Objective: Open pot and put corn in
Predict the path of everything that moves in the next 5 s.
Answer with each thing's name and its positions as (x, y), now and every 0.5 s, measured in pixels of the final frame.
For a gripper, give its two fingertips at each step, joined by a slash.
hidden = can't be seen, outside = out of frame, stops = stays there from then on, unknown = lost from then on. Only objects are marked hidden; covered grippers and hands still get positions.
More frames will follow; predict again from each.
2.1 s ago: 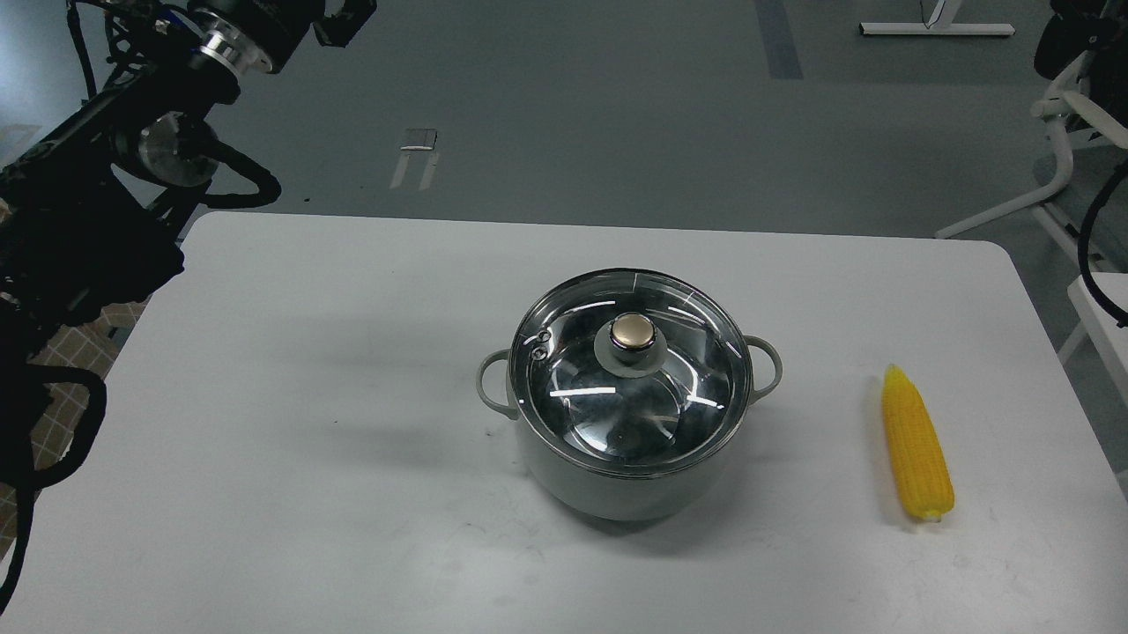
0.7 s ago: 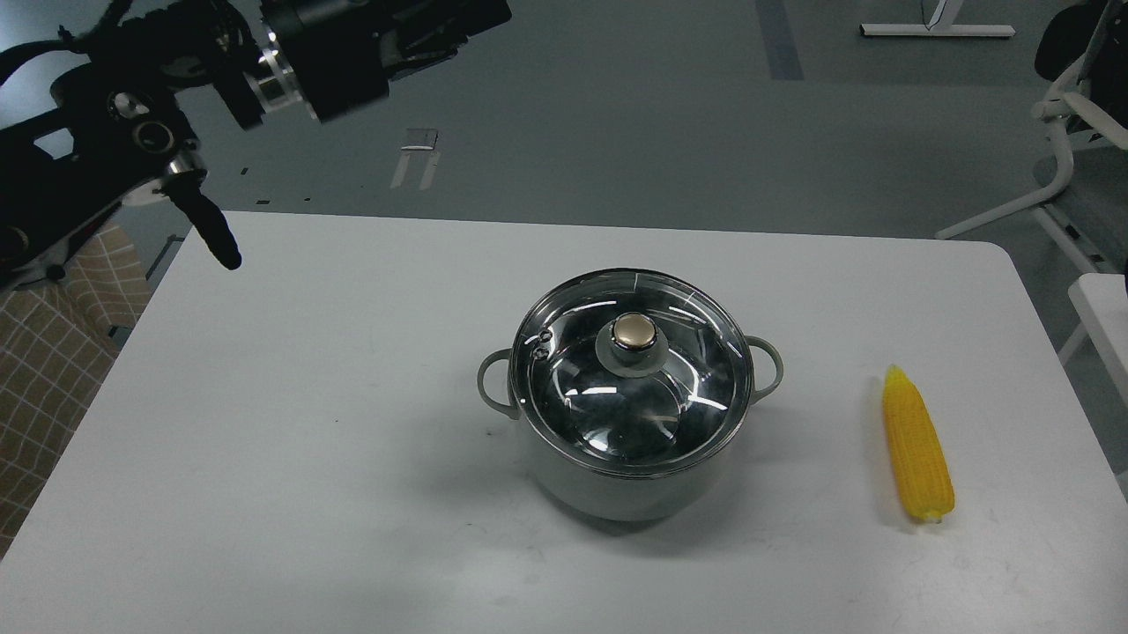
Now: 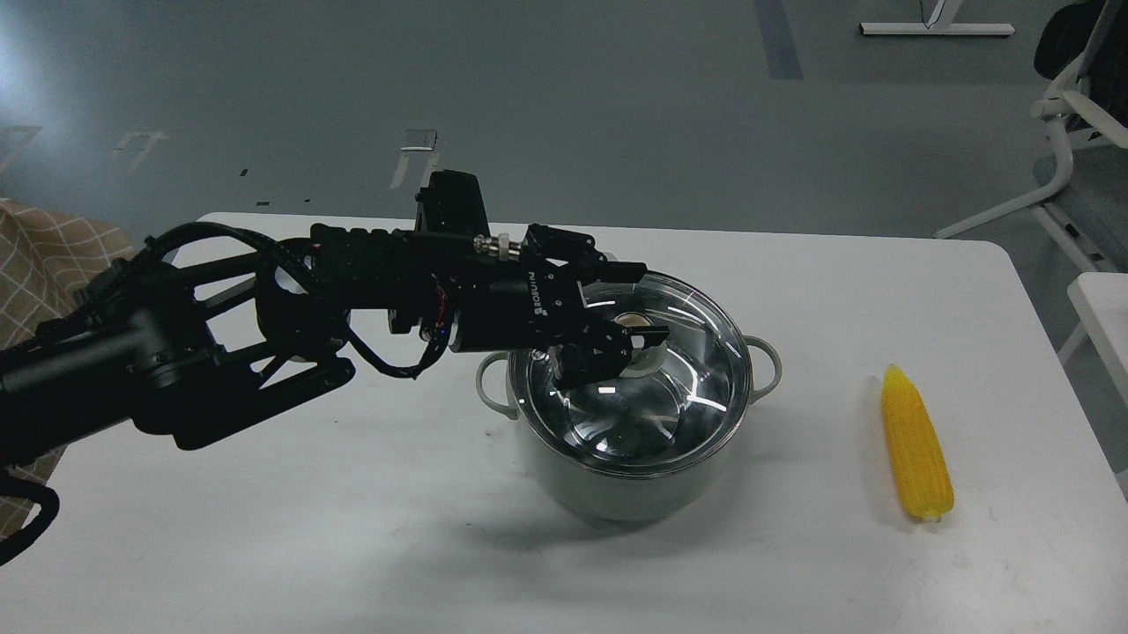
glass pot lid: (631, 368) (631, 368) (631, 368) (631, 368) (633, 370) (589, 306) (410, 259) (270, 332) (270, 380) (268, 389) (273, 391)
robot's left gripper: (667, 337)/(646, 280) (664, 369)/(644, 313) (657, 349)/(636, 295) (660, 348)/(645, 309) (657, 347)/(646, 322) (643, 282)/(632, 256) (400, 199)/(383, 179) (260, 303)/(240, 290) (275, 341)/(251, 330) (279, 361)/(232, 339) (282, 337)/(233, 314)

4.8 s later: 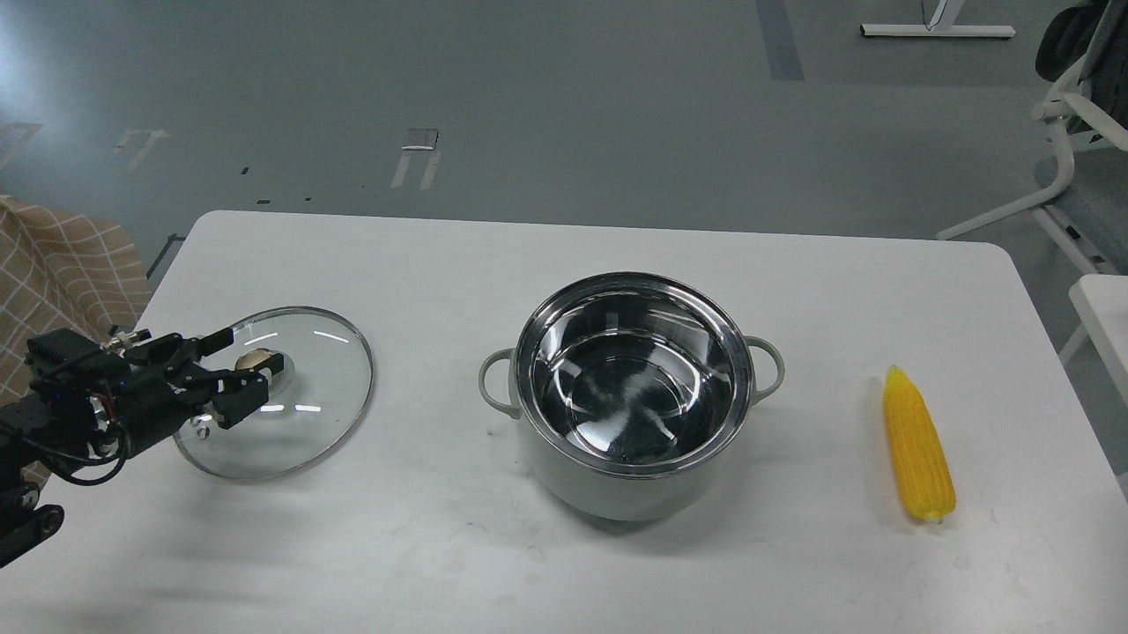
yellow corn cob: (916, 447) (916, 447) (916, 447) (916, 447) (916, 447) (923, 440) (934, 428) (870, 297) (722, 315) (649, 375) (628, 406)
robot's left gripper: (282, 357)/(235, 335) (256, 129)/(208, 130) outside outside outside outside outside outside outside stops
robot's right gripper: outside outside (1051, 221)/(1111, 243) (924, 375)/(988, 384) (891, 412)/(948, 420) (884, 428)/(929, 430) (907, 422)/(907, 422) (889, 235)/(889, 235) (650, 302)/(666, 298) (617, 359)/(660, 341) (645, 205)/(701, 199)

